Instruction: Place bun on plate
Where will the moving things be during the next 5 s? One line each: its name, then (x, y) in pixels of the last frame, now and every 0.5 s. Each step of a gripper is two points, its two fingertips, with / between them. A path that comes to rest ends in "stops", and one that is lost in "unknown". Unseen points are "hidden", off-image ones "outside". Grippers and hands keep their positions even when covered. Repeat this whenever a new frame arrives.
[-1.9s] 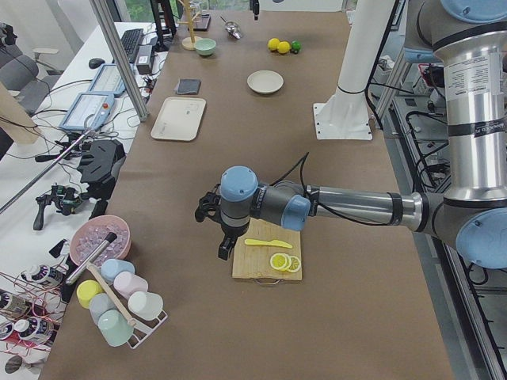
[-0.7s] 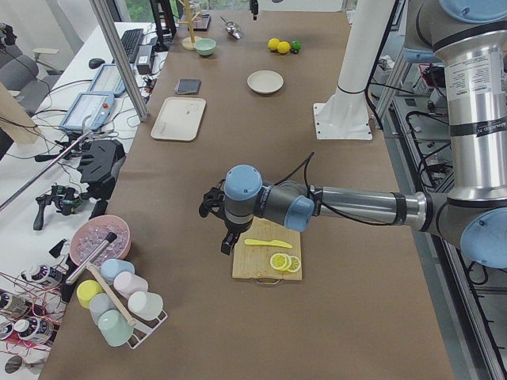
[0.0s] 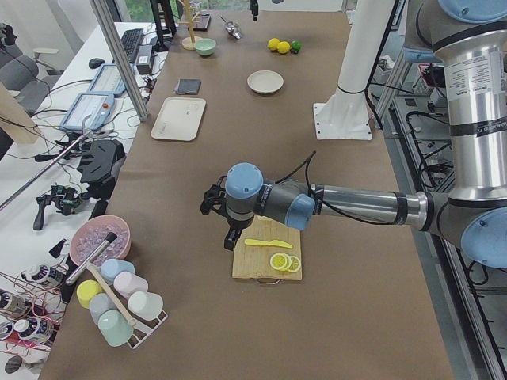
cream round plate: (265, 82) (265, 82) (265, 82) (265, 82) (265, 82) (265, 82) (265, 82) (263, 83) (259, 86) (257, 91) (260, 105)
robot's left gripper: (231, 246)/(243, 222) (236, 242)/(247, 218) (232, 237)/(244, 214) (232, 236)/(245, 214) (231, 236)/(243, 214) (229, 235)/(242, 214) (227, 242)/(239, 220) (227, 243)/(239, 221) (227, 242)/(238, 220) (227, 241)/(237, 217) (229, 238)/(239, 215)
robot's right gripper: (256, 23)/(254, 17) (255, 24)/(253, 18) (256, 25)/(253, 20) (257, 29)/(254, 23) (256, 36)/(253, 30) (254, 54)/(254, 49) (258, 71)/(258, 67) (260, 75)/(260, 73) (260, 75)/(260, 75) (256, 80)/(256, 80) (262, 101)/(262, 101)

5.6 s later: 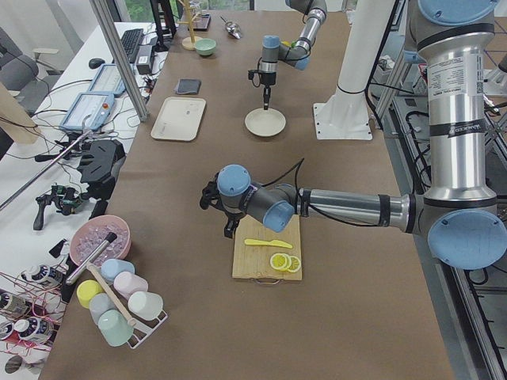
small pale bun: hidden hidden hidden hidden (263, 208) hidden hidden hidden (264, 122) stops
robot's left gripper: (234, 229)/(242, 206) (246, 223)/(249, 201) (259, 226)/(261, 205) (264, 225)/(267, 206) (265, 219)/(266, 211) (259, 179)/(259, 175) (257, 130)/(257, 129) (261, 119)/(261, 117) (263, 124)/(263, 121) (266, 126)/(266, 121) (266, 127)/(266, 118)
robot's right gripper: (263, 109)/(264, 108) (259, 97)/(261, 93) (257, 94)/(259, 90) (257, 94)/(259, 90) (257, 94)/(259, 90) (246, 75)/(248, 71) (245, 54)/(245, 50) (249, 47)/(248, 42) stops

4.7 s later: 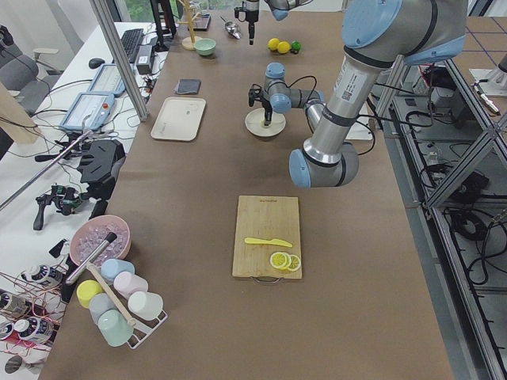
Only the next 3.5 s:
robot's left gripper: (266, 126)/(266, 120) (264, 126)/(264, 116) (244, 134)/(247, 120) (224, 176)/(231, 158) (219, 229)/(230, 209) (218, 235)/(230, 214) (217, 233)/(228, 212) (214, 237)/(225, 216)
robot's right gripper: (251, 46)/(251, 41) (252, 46)/(251, 41) (250, 42)/(249, 37) (251, 34)/(250, 29) (252, 28)/(250, 23) (253, 25)/(251, 20) stops

